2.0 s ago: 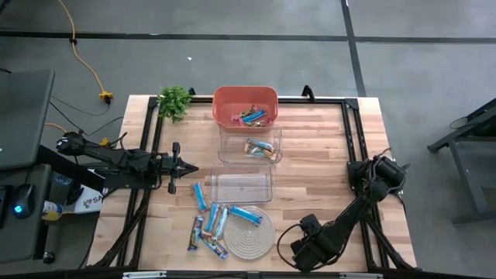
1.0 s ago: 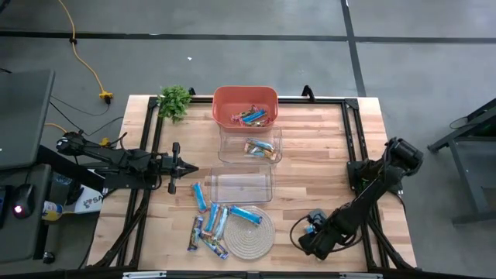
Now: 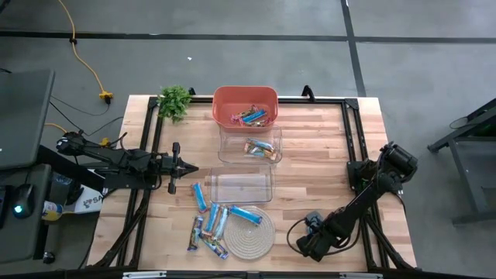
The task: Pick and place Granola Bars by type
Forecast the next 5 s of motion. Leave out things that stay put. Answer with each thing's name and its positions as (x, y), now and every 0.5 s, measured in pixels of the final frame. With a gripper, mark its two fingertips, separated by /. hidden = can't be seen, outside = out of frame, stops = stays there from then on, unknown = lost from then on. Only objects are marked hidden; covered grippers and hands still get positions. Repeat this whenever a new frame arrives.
light blue granola bar: (314, 232) (307, 236) (283, 218) (258, 199) (242, 155) (241, 133) (247, 138) (253, 142) (255, 151) (255, 157) (255, 157)
robot's right gripper: (314, 245)/(319, 242) (304, 246)/(307, 245) (267, 240)/(267, 238) (253, 215)/(252, 212) (236, 155)/(236, 152) (230, 123)/(231, 121) (241, 143)/(242, 141) (256, 143)/(256, 140) (259, 150)/(259, 147) (257, 151)/(257, 144) (254, 145)/(254, 137)

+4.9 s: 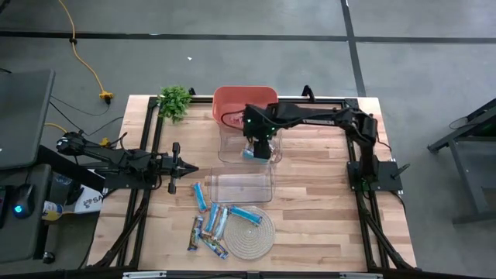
robot's right gripper: (255, 147)/(256, 139) (242, 157)/(242, 149) (236, 202)/(231, 195) (249, 254)/(245, 245) (248, 256)/(249, 245) (242, 244)/(245, 234) (250, 228)/(253, 219) (249, 223)/(253, 214) (247, 220)/(251, 211) (246, 221)/(250, 213) (246, 224)/(250, 215)

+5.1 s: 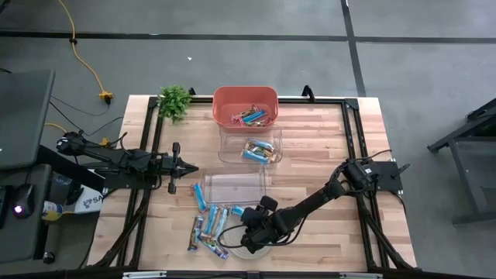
light blue granola bar: (247, 215) (248, 215) (249, 220) (236, 226) (223, 231) (222, 215) (224, 192) (225, 170) (230, 175) (236, 188) (240, 192)
robot's right gripper: (247, 223)/(251, 215) (249, 223)/(252, 217) (252, 227)/(252, 226) (249, 225)/(250, 224) (232, 237)/(232, 236) (211, 237)/(211, 237) (201, 217)/(201, 216) (228, 174)/(228, 174) (245, 177)/(245, 177) (241, 189)/(241, 188) (242, 191)/(242, 190)

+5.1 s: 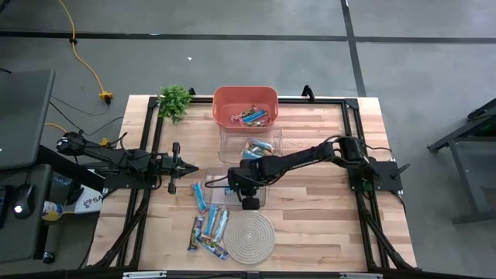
robot's right gripper: (242, 191)/(242, 189) (242, 194)/(242, 187) (226, 190)/(226, 182) (211, 219)/(210, 209) (210, 229)/(210, 217) (202, 247)/(202, 236) (223, 262)/(223, 253) (228, 260)/(227, 250) stops

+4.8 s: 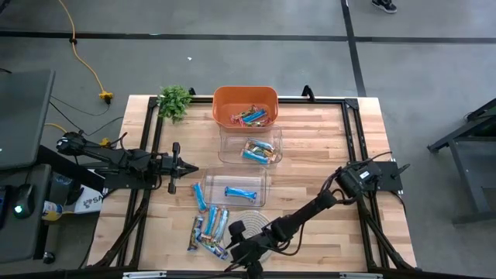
robot's right gripper: (230, 261)/(226, 250) (228, 260)/(223, 250) (224, 253)/(219, 243) (225, 257)/(220, 246) (224, 258)/(221, 249) (224, 257)/(222, 253) (224, 256)/(223, 256) (214, 250)/(214, 250) (208, 253)/(208, 253) (214, 243)/(214, 243) (245, 205)/(245, 205)

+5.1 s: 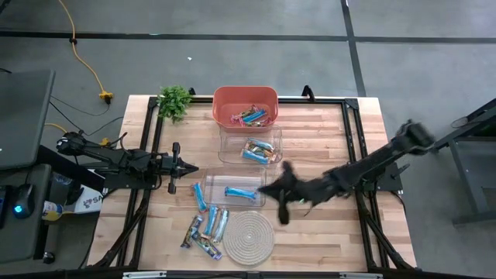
robot's right gripper: (256, 192)/(256, 192) (295, 159)/(295, 159) (307, 161)/(307, 161) (306, 158)/(306, 158) (306, 166)/(306, 166) stops

